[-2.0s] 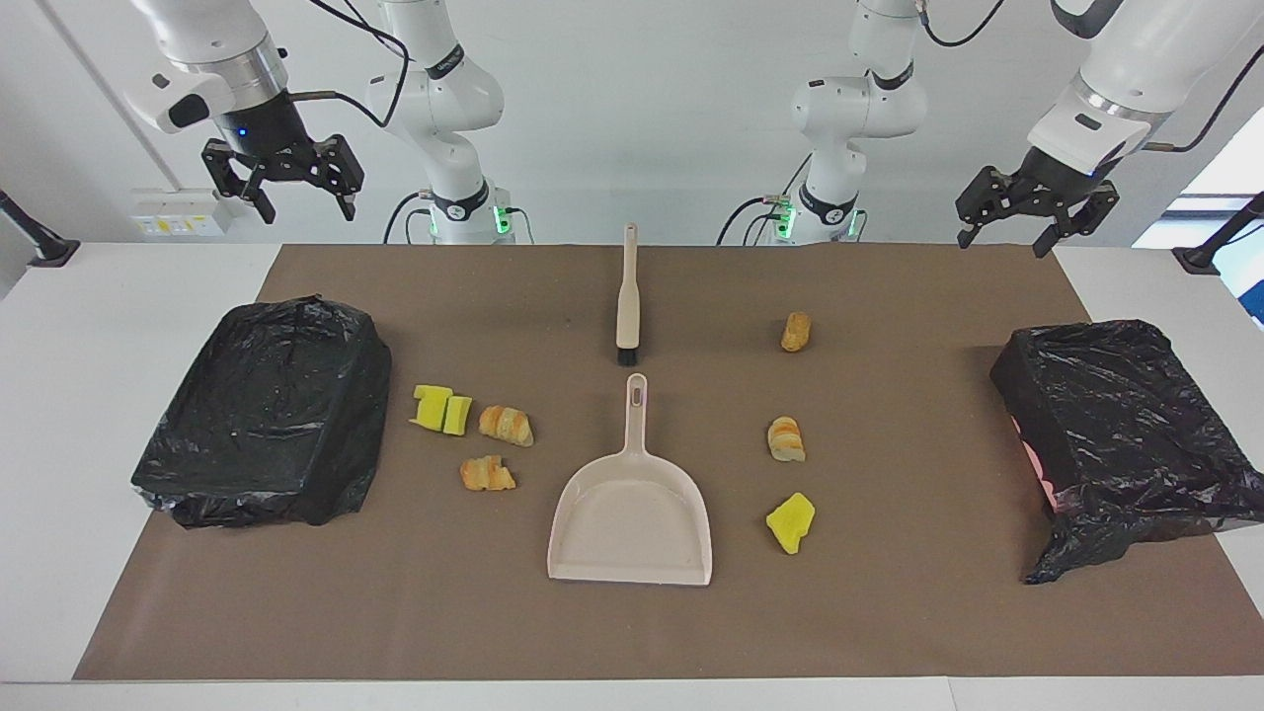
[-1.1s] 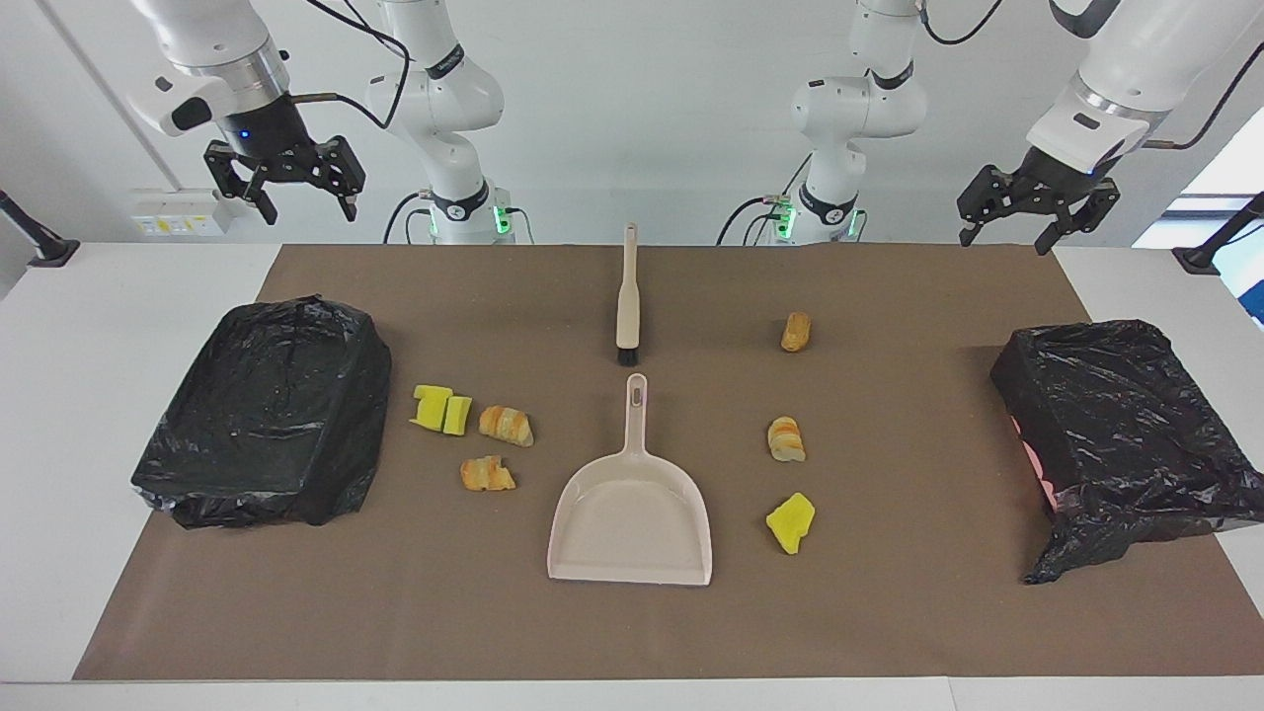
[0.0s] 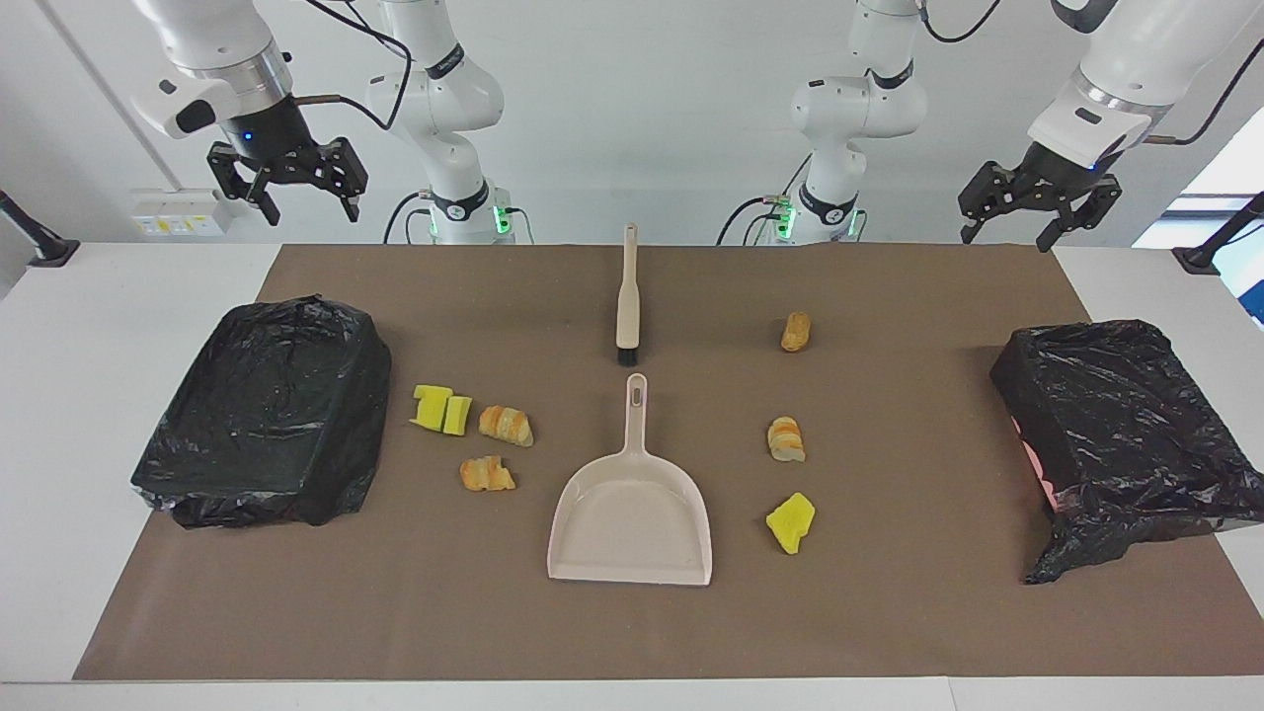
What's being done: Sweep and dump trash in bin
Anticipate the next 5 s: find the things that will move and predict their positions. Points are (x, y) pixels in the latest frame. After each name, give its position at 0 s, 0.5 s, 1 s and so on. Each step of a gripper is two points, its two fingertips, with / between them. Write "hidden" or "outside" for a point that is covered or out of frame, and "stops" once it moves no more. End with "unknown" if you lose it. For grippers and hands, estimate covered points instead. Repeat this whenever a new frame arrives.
beige hand brush: (628, 304) (628, 304) (628, 304) (628, 304) (628, 304) (628, 304) (628, 304) (628, 305) (646, 308) (735, 293) (804, 281)
robot's left gripper: (970, 239)/(1041, 246) (966, 239)/(1037, 246) (912, 245)/(981, 255) (753, 250)/(814, 261) (659, 242)/(713, 251) (613, 244)/(659, 253) (608, 252)/(651, 261) (619, 259)/(645, 265) (652, 257)/(665, 259) (732, 237)/(746, 236) (775, 231)/(788, 225)
robot's right gripper: (279, 220)/(352, 217) (281, 222)/(354, 219) (284, 225)/(356, 222) (314, 277)/(388, 271) (349, 338)/(420, 331) (397, 385)/(463, 378) (418, 394)/(482, 387) (421, 394)/(484, 386) (421, 394)/(484, 386) (472, 380)/(534, 378) (575, 397)/(632, 403)

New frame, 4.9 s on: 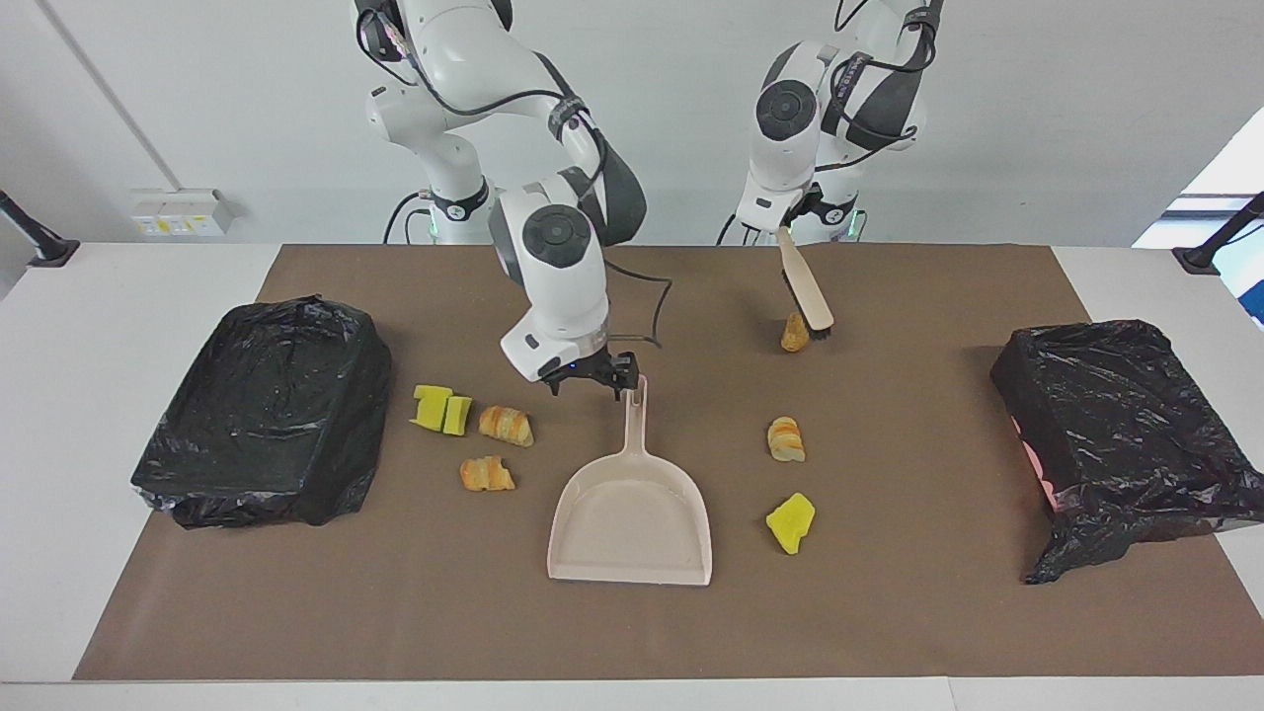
beige dustpan: (632, 510) (632, 510) (632, 510) (631, 511) (620, 495) (624, 451) (639, 417) (661, 408) stops
beige hand brush: (802, 282) (815, 275) (784, 287) (781, 325) (789, 362) (806, 378) (834, 389) (838, 399) (784, 392) (747, 386) (764, 406)
brown bread roll: (796, 332) (796, 332) (796, 332) (789, 358) (787, 391) (788, 407) (788, 409) (788, 409) (747, 392) (704, 381) (680, 378)
croissant piece: (786, 438) (786, 438) (786, 438) (786, 438) (786, 440) (786, 444) (786, 446) (786, 446) (749, 435) (694, 416) (656, 403)
robot's left gripper: (771, 230)/(785, 226) (769, 235)/(780, 226) (736, 266)/(743, 256) (732, 312)/(735, 301) (734, 349)/(738, 338) (751, 353)/(759, 343) (792, 348)/(804, 342) (822, 349)/(836, 349) (783, 345)/(797, 348) (727, 320)/(740, 325) (768, 350)/(783, 354)
robot's right gripper: (555, 390)/(612, 395) (605, 407)/(660, 414) (616, 411)/(648, 415) (620, 413)/(640, 415) (577, 401)/(598, 397) (544, 366)/(561, 355) (538, 373)/(548, 358) (572, 372)/(580, 357) (581, 374)/(589, 359) stops

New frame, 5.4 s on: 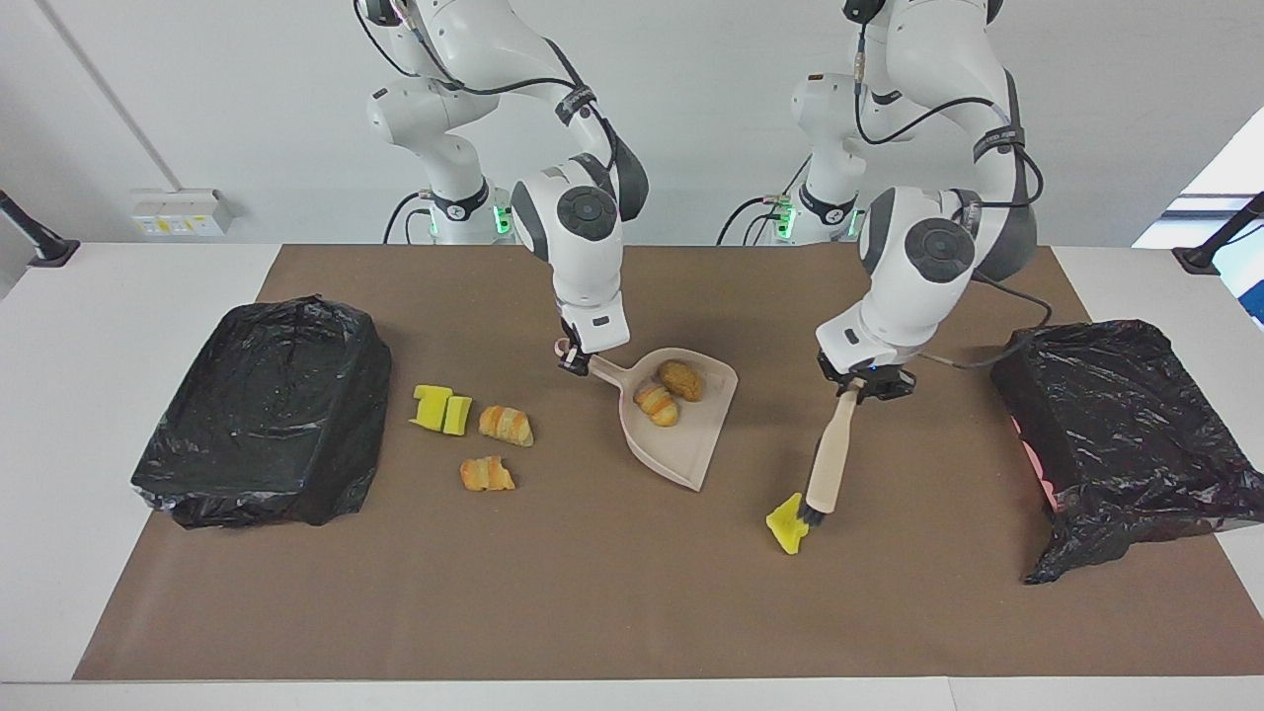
beige dustpan: (671, 409) (671, 409) (671, 409) (671, 409) (671, 409) (670, 411) (645, 423) (557, 436) (423, 437) (286, 403) (239, 368)
beige hand brush: (831, 452) (879, 506) (837, 504) (782, 457) (750, 421) (755, 395) (776, 355) (743, 313) (681, 282) stops
brown bread roll: (681, 379) (681, 379) (681, 379) (681, 379) (681, 379) (680, 380) (659, 392) (580, 404) (458, 404) (330, 370) (288, 337)
croissant piece: (658, 403) (658, 403) (658, 403) (658, 403) (656, 403) (655, 404) (629, 413) (543, 423) (415, 422) (285, 392) (235, 360)
yellow sponge wedge: (790, 521) (790, 521) (783, 513) (744, 464) (708, 436) (692, 429) (666, 442) (576, 459) (442, 460) (312, 421) (271, 384)
robot's left gripper: (841, 394)/(857, 400) (899, 449)/(916, 457) (864, 446)/(879, 455) (819, 399)/(832, 409) (752, 355)/(765, 362) (765, 340)/(781, 345) (778, 297)/(794, 297) (725, 256)/(739, 255) (663, 237)/(676, 236) stops
robot's right gripper: (582, 373)/(590, 359) (582, 373)/(590, 359) (582, 373)/(591, 358) (582, 373)/(591, 358) (582, 373)/(591, 359) (582, 373)/(591, 359) (565, 376)/(576, 362) (476, 372)/(492, 358) (323, 362)/(344, 349) (175, 335)/(197, 321) (94, 302)/(114, 287)

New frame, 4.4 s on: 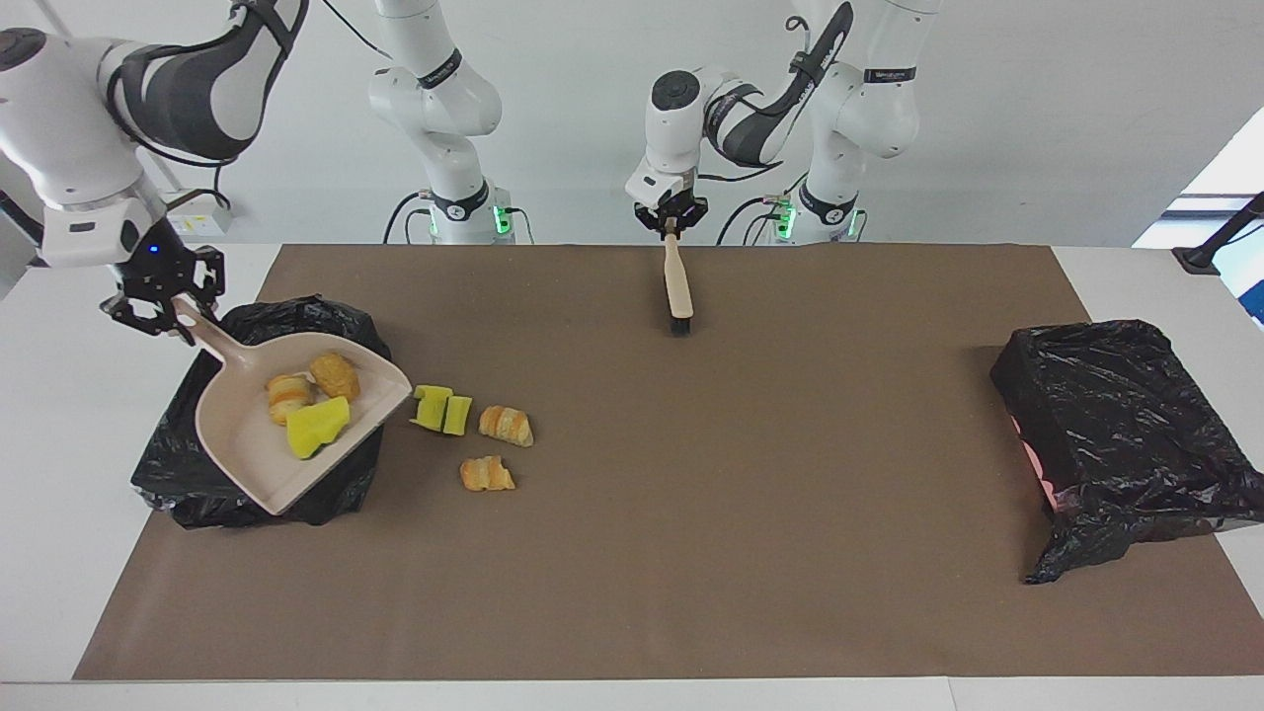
beige dustpan: (290, 407) (244, 371) (209, 349) (196, 351) (173, 339) (249, 348) (332, 359) (429, 379) (547, 424) (654, 481) (699, 496)
brown bread roll: (334, 373) (292, 340) (277, 321) (312, 332) stops
croissant piece: (290, 395) (240, 363) (221, 343) (262, 346) stops
yellow sponge wedge: (316, 425) (276, 388) (256, 367) (276, 377) (267, 377) (261, 377) stops
robot's left gripper: (661, 238)/(674, 237) (662, 238)/(675, 238) (662, 239)/(676, 238) (654, 245)/(699, 245) (711, 286)/(765, 290) (818, 269)/(885, 277) (920, 243)/(996, 250) (968, 245)/(1044, 252) (972, 240)/(1048, 248) stops
robot's right gripper: (188, 340)/(210, 325) (97, 303)/(118, 289) (66, 297)/(81, 281) (59, 312)/(69, 293) (40, 297)/(47, 278) (62, 231)/(77, 214) (195, 240)/(216, 228) (355, 278)/(377, 271) (515, 319)/(537, 315) (642, 384)/(662, 383) (680, 397)/(701, 396)

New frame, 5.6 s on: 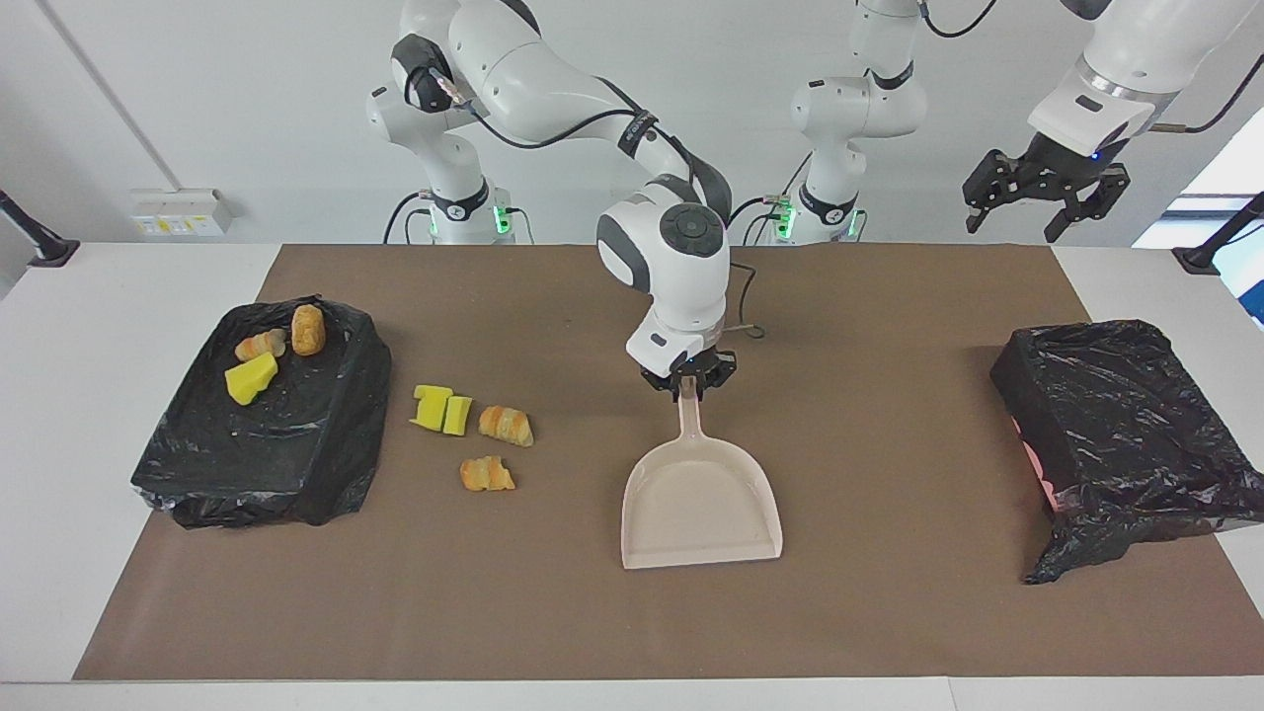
beige hand brush: (673, 278) (673, 278) (673, 278) (673, 278) (673, 278) (673, 278) (672, 278) (664, 277) (623, 287) (540, 324) (454, 372)
robot's left gripper: (975, 228)/(1048, 236) (975, 228)/(1048, 235) (973, 228)/(1046, 235) (966, 237)/(1040, 244) (863, 300)/(934, 309) (745, 343)/(810, 350) (674, 400)/(733, 405) (659, 411)/(714, 416) (678, 416)/(700, 418) (689, 422)/(707, 423) (716, 407)/(733, 416)
robot's right gripper: (675, 399)/(697, 398) (641, 393)/(698, 392) (594, 334)/(654, 328) (626, 256)/(681, 252) (640, 227)/(687, 225) (647, 234)/(692, 234) (657, 237)/(680, 237) (660, 236)/(672, 236) (624, 236)/(637, 238) (543, 269)/(557, 271) (421, 323)/(437, 325)

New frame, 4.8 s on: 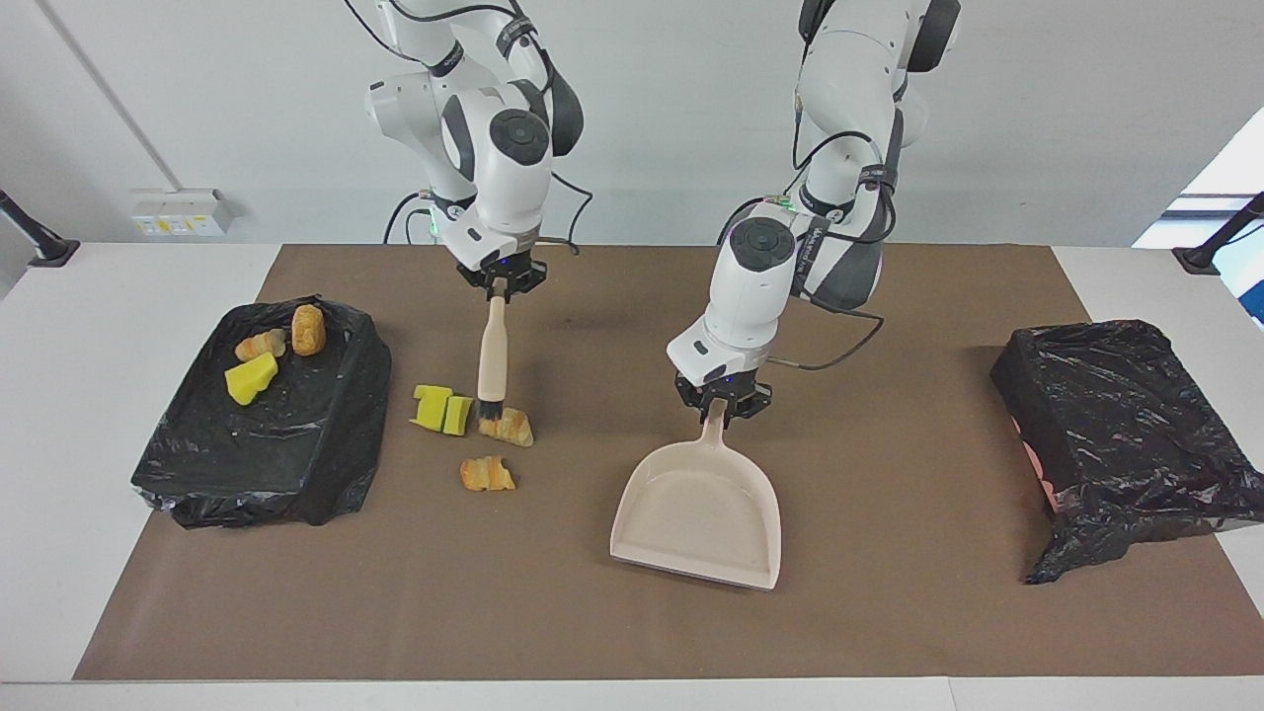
beige dustpan: (701, 506) (673, 474) (664, 446) (662, 416) (656, 400) (656, 399) (657, 399) (660, 402) (664, 408) stops
beige hand brush: (494, 352) (413, 393) (438, 400) (506, 389) (496, 387) (498, 381) (575, 370) (592, 366) (513, 412) (481, 455) (541, 442)
split yellow sponge piece: (442, 409) (442, 409) (462, 403) (535, 397) (536, 405) (543, 404) (612, 398) (668, 395) (674, 400) stops
striped croissant piece: (506, 425) (506, 425) (516, 426) (567, 431) (579, 436) (580, 437) (594, 444) (607, 450) stops
croissant piece: (486, 474) (486, 474) (490, 476) (508, 484) (508, 484) (508, 484) (508, 484) (508, 484) (508, 484) (526, 476) (570, 456)
robot's left gripper: (704, 420)/(723, 424) (720, 401)/(735, 413) (728, 389)/(738, 404) (733, 374)/(739, 389) (725, 366)/(730, 380) (726, 365)/(731, 379) (727, 366)/(732, 380) (728, 368)/(733, 382) (734, 369)/(742, 383) stops
robot's right gripper: (487, 299)/(502, 301) (406, 337)/(421, 339) (439, 344)/(454, 345) (511, 336)/(525, 336) (489, 328)/(504, 331) (495, 327)/(509, 328) (572, 314)/(586, 314) (599, 303)/(613, 301) (483, 355)/(499, 352) (430, 411)/(445, 407) (508, 390)/(522, 385)

